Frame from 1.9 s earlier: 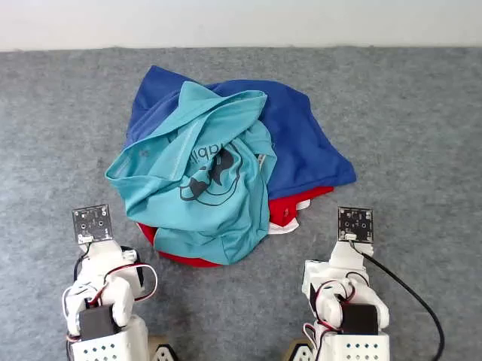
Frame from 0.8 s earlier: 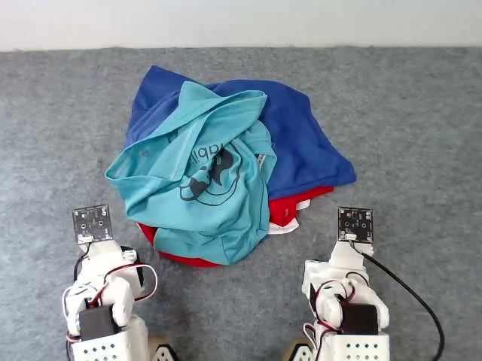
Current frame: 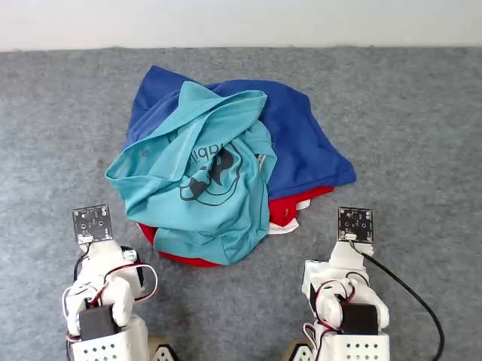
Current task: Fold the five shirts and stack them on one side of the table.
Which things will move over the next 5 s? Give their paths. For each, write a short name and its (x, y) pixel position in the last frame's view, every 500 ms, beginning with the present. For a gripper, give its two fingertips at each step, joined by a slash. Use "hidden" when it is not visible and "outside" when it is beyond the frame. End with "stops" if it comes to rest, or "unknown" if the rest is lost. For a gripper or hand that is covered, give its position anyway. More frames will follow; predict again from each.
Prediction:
teal printed shirt: (200, 177) (200, 177) (200, 177) (200, 177) (200, 177) (200, 177) (180, 147) (161, 117) (72, 133) (6, 149) (2, 147)
dark blue shirt: (240, 139) (240, 139) (240, 139) (240, 139) (240, 139) (240, 139) (231, 146) (222, 153) (128, 169) (49, 179) (26, 192)
red shirt: (227, 205) (227, 205) (227, 205) (227, 205) (227, 205) (227, 205) (220, 198) (212, 191) (120, 208) (48, 226) (38, 243)
left gripper: (120, 251)/(125, 253) (129, 248)/(134, 250) (128, 218)/(135, 223) (135, 199)/(145, 214) (153, 195)/(172, 232) (170, 191)/(199, 249) (141, 157)/(158, 192) (111, 123)/(118, 135) outside outside outside

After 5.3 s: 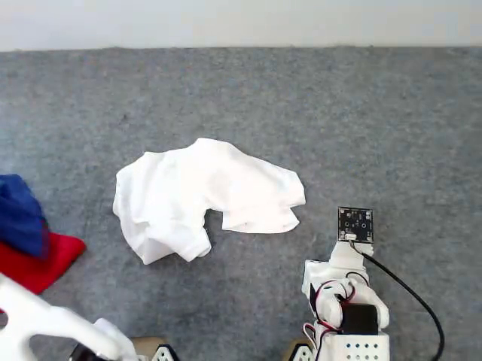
dark blue shirt: (15, 214) (38, 212) hidden (35, 211) stops
red shirt: (32, 260) (24, 250) (23, 257) stops
white printed shirt: (203, 196) (203, 196) (203, 196) (203, 196) (208, 195) (214, 186) (218, 181) stops
left gripper: outside outside (81, 203)/(102, 217) (141, 204)/(158, 224) (180, 182)/(190, 195) (189, 148)/(194, 154) (183, 151)/(192, 161) (175, 176)/(188, 194) (167, 202)/(185, 228) (157, 194)/(167, 205) (154, 184)/(172, 206)

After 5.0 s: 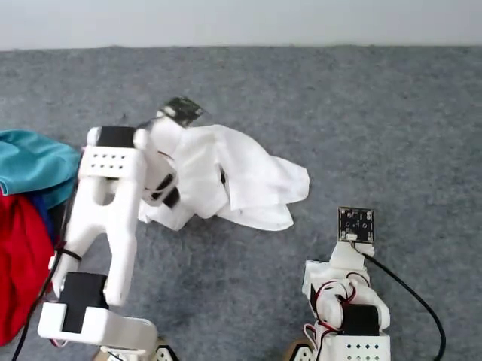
white printed shirt: (218, 178) (218, 178) (218, 178) (218, 177) (218, 176) (217, 176) (210, 179) (200, 185) (196, 188) (181, 199) (173, 206)
left gripper: (154, 184)/(172, 206) (171, 201)/(191, 227) (163, 205)/(183, 228) (165, 210)/(178, 224) (166, 211)/(172, 216) (153, 210)/(159, 215) (130, 216)/(135, 221) (102, 223)/(107, 227) (96, 229)/(100, 234) (64, 234)/(68, 239) (44, 237)/(49, 242)
right gripper: (322, 263)/(317, 263) (322, 263)/(317, 263) (322, 263)/(317, 263) (322, 263)/(317, 263) (322, 263)/(317, 263) (322, 263)/(317, 263) (317, 263)/(312, 263) (308, 262)/(303, 262) (299, 245)/(294, 248) (285, 236)/(279, 242) (258, 241)/(249, 260)

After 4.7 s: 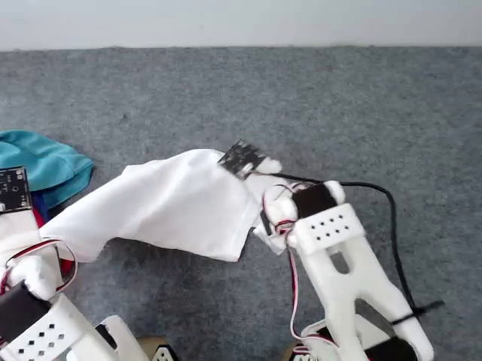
white printed shirt: (172, 206) (173, 206) (175, 204) (185, 193) (195, 183) (216, 165) (228, 164) (225, 216) (223, 217) (225, 192) (224, 194)
left gripper: (42, 235)/(47, 241) (45, 237)/(50, 242) (48, 232)/(52, 238) (60, 209)/(66, 215) (73, 187)/(79, 193) (34, 129)/(43, 136) (2, 110)/(9, 118) (0, 180)/(0, 186) (46, 108)/(53, 120) (96, 59)/(103, 72) (113, 92)/(119, 102)
right gripper: (279, 230)/(272, 238) (246, 244)/(236, 267) (229, 235)/(219, 257) (253, 212)/(246, 227) (278, 190)/(273, 197) (342, 111)/(334, 125) (421, 67)/(407, 91) (471, 124)/(451, 153) (415, 147)/(406, 159) (362, 98)/(357, 104) (348, 110)/(343, 116)

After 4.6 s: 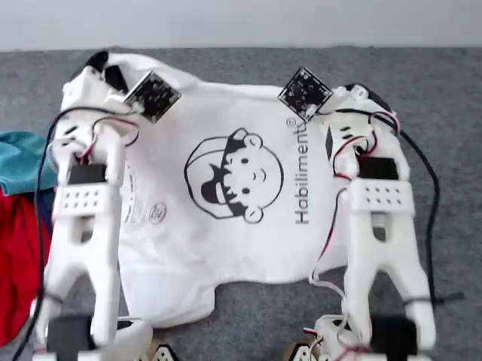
white printed shirt: (226, 187) (224, 196) (222, 205) (222, 211) (222, 216) (221, 222) stops
left gripper: (105, 53)/(112, 65) (115, 102)/(121, 111) (125, 150)/(130, 158) (130, 191)/(136, 199) (135, 232)/(141, 239) (140, 272)/(146, 280) (136, 274)/(144, 291) (127, 267)/(141, 294) (106, 242)/(120, 264) (99, 220)/(110, 237) (93, 217)/(103, 232)
right gripper: (352, 86)/(347, 92) (347, 117)/(342, 123) (341, 147)/(337, 153) (342, 164)/(338, 170) (344, 180)/(339, 188) (345, 197)/(340, 205) (343, 202)/(338, 216) (343, 201)/(338, 218) (344, 187)/(338, 206) (332, 173)/(323, 189) (327, 165)/(316, 178)

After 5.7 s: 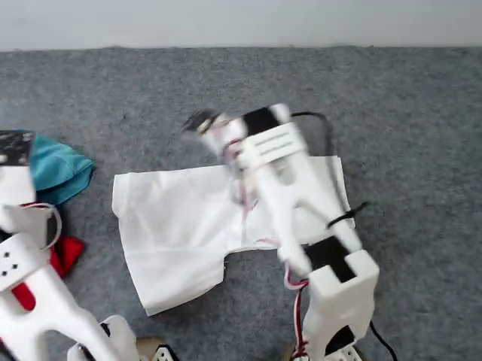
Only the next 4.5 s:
white printed shirt: (221, 221) (221, 221) (221, 221) (221, 222) (222, 222) (228, 215) (232, 211) stops
left gripper: (36, 230)/(45, 244) (21, 239)/(32, 254) (23, 239)/(33, 254) stops
right gripper: (261, 185)/(252, 202) (183, 257)/(175, 277) (176, 289)/(169, 309) (173, 295)/(167, 312) (167, 291)/(164, 297) (170, 255)/(167, 262) (177, 212)/(171, 222) (169, 204)/(162, 217) (167, 205)/(159, 218) (166, 198)/(159, 212)

